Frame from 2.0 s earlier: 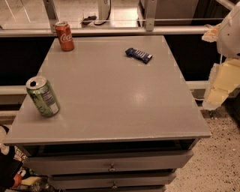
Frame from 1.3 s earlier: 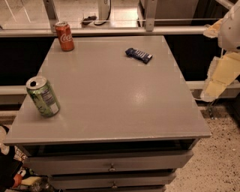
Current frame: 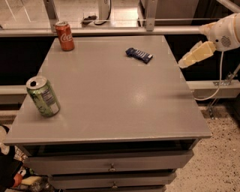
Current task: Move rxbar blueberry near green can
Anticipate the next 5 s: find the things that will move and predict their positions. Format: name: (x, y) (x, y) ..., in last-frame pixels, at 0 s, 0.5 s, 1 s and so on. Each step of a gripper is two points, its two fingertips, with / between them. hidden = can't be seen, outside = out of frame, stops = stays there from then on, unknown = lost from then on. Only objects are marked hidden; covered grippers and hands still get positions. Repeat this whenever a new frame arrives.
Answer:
robot gripper with yellow fingers: (181, 65)/(200, 29) (167, 65)/(184, 35) (159, 64)/(176, 36) (152, 61)/(168, 36) (145, 63)/(160, 39) (139, 64)/(155, 42) (132, 60)/(143, 46) (131, 59)/(139, 48) (130, 57)/(135, 50) stops

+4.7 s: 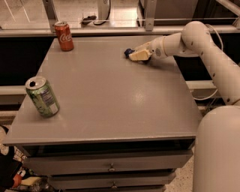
blue rxbar blueberry bar: (138, 56) (138, 56) (138, 55) (138, 54) (140, 50) (143, 46) (139, 46) (133, 48) (125, 51) (117, 52) (105, 61)
robot gripper with yellow fingers: (130, 57)/(135, 50) (130, 57)/(135, 50) (131, 56)/(135, 49) (131, 55)/(135, 47) (133, 51)/(137, 43) (135, 47)/(139, 38) (131, 47)/(136, 38) (125, 48)/(129, 39) (117, 51)/(121, 42) (109, 53)/(113, 43) (96, 63)/(100, 52)

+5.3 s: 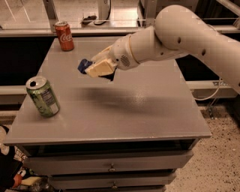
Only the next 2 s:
blue rxbar blueberry bar: (96, 70) (90, 85) (82, 98) stops
robot gripper with yellow fingers: (87, 72)/(91, 60) (80, 87)/(85, 75) (72, 102)/(76, 88) stops

